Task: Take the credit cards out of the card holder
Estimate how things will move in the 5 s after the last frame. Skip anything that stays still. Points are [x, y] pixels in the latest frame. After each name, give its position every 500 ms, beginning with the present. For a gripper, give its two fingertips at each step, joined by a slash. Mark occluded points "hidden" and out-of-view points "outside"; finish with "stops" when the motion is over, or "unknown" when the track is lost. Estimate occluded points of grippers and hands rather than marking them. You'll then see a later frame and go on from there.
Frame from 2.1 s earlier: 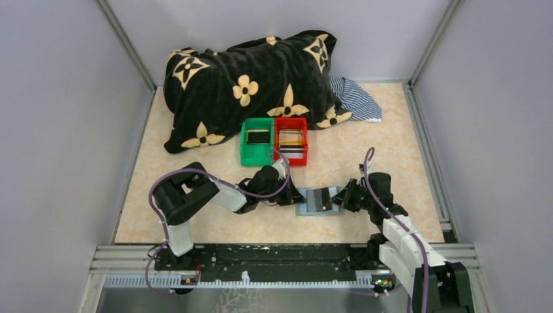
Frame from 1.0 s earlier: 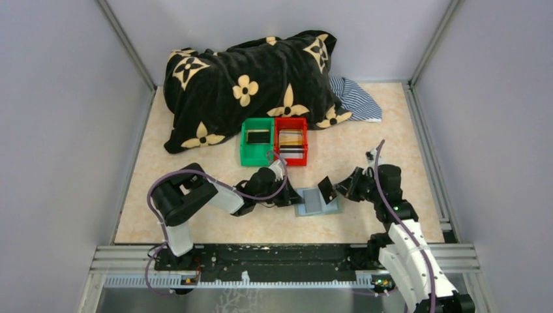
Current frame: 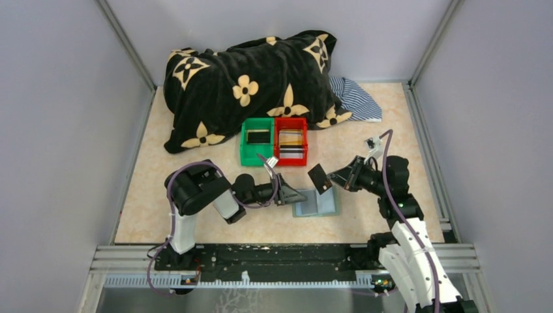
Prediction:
black credit card: [320, 179] [319, 181] [318, 183] [318, 183] [318, 182] [318, 182] [318, 182] [319, 181] [309, 155] [300, 139] [294, 142]
robot's left gripper: [306, 198]/[307, 198] [312, 189]/[313, 189] [314, 186]/[315, 186] [317, 183]/[317, 183] [317, 184]/[317, 184] [317, 184]/[317, 184] [318, 182]/[318, 182] [315, 182]/[316, 182] [285, 185]/[286, 186] [278, 187]/[278, 190] [273, 185]/[274, 188]
robot's right gripper: [328, 174]/[328, 174] [327, 176]/[327, 176] [326, 178]/[326, 178] [326, 180]/[326, 180] [325, 180]/[326, 181] [324, 181]/[325, 181] [323, 183]/[324, 183] [323, 182]/[323, 182] [323, 157]/[323, 157] [303, 131]/[303, 131] [296, 145]/[296, 145]

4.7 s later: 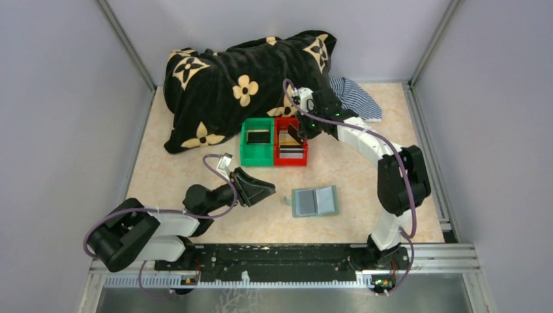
black credit card: [296, 135] [291, 148] [289, 147] [290, 149] [292, 150] stops
robot's right gripper: [298, 134]/[298, 134] [295, 146]/[295, 146] [290, 148]/[290, 148] [289, 143]/[294, 137] [288, 143]/[288, 143] [288, 153]/[288, 153] [290, 154]/[290, 154] [288, 142]/[288, 142] [294, 145]/[294, 145] [293, 158]/[293, 158] [288, 157]/[288, 157]

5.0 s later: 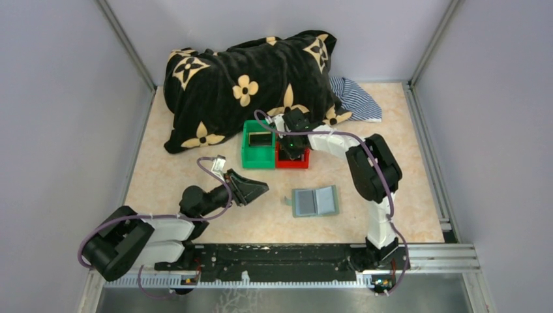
robot's left gripper: [267, 184]/[268, 186] [265, 184]/[267, 186] [266, 183]/[268, 185] [285, 195]/[291, 201] [294, 207]/[300, 210] [299, 204]/[305, 207] [303, 203]/[308, 206] [310, 200]/[316, 203] [317, 197]/[322, 200] [335, 203]/[339, 206] [314, 198]/[319, 202]
robot's right gripper: [288, 157]/[288, 157] [290, 143]/[290, 143] [301, 134]/[301, 134] [313, 184]/[324, 182] [320, 203]/[320, 203] [320, 207]/[320, 207] [320, 207]/[320, 207] [322, 208]/[322, 208] [339, 184]/[339, 184] [344, 185]/[346, 185] [325, 190]/[329, 190]

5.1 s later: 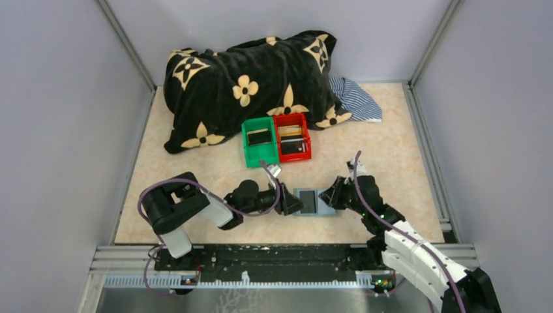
robot's right gripper: [320, 194]/[322, 195] [314, 202]/[314, 202] [318, 199]/[320, 199] [316, 205]/[318, 206] stops

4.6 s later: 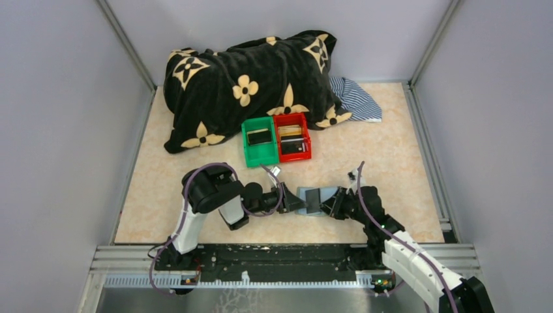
dark grey credit card: [313, 201] [313, 200] [313, 199] [315, 196] [320, 188] [317, 183] [310, 183] [308, 182] [307, 181] [308, 180] [304, 170]
robot's left gripper: [306, 204]/[308, 204] [306, 205]/[308, 204] [306, 204]/[308, 204] [306, 204]/[308, 203] [306, 204]/[308, 203] [300, 200]/[302, 200] [305, 194]/[307, 195] [307, 192]/[308, 193] [307, 189]/[308, 189] [307, 187]/[307, 187] [304, 177]/[304, 177]
robot's right gripper: [318, 205]/[320, 205] [318, 204]/[318, 205] [318, 205]/[318, 205] [320, 199]/[320, 199] [328, 190]/[328, 190] [326, 185]/[326, 185] [317, 185]/[317, 185] [316, 184]/[316, 184] [315, 184]/[315, 184] [316, 184]/[316, 184] [313, 187]/[316, 187]

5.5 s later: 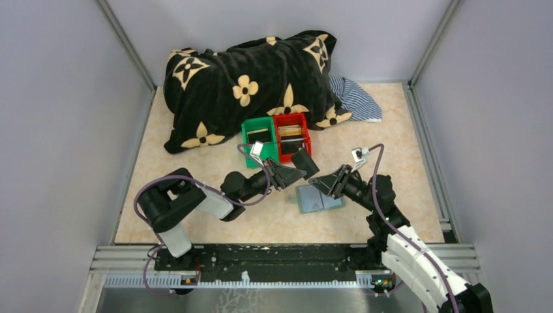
dark grey credit card: [305, 163] [304, 163] [304, 162] [304, 161] [302, 170] [301, 177] [301, 177] [301, 177] [299, 172] [294, 155] [292, 137]
robot's left gripper: [306, 171]/[306, 171] [306, 171]/[306, 171] [306, 171]/[306, 171] [305, 172]/[306, 174] [294, 157]/[292, 162] [297, 172]/[295, 174] [296, 174]/[295, 176] [296, 174]/[296, 174] [294, 174]/[293, 176] [264, 166]/[264, 169] [255, 169]/[257, 173]
robot's right gripper: [310, 179]/[312, 179] [309, 175]/[312, 175] [310, 170]/[310, 170] [311, 170]/[311, 170] [308, 180]/[308, 180] [307, 183]/[307, 183] [307, 184]/[307, 184] [307, 185]/[307, 185] [306, 181]/[306, 181] [304, 157]/[304, 157] [297, 134]/[297, 134]

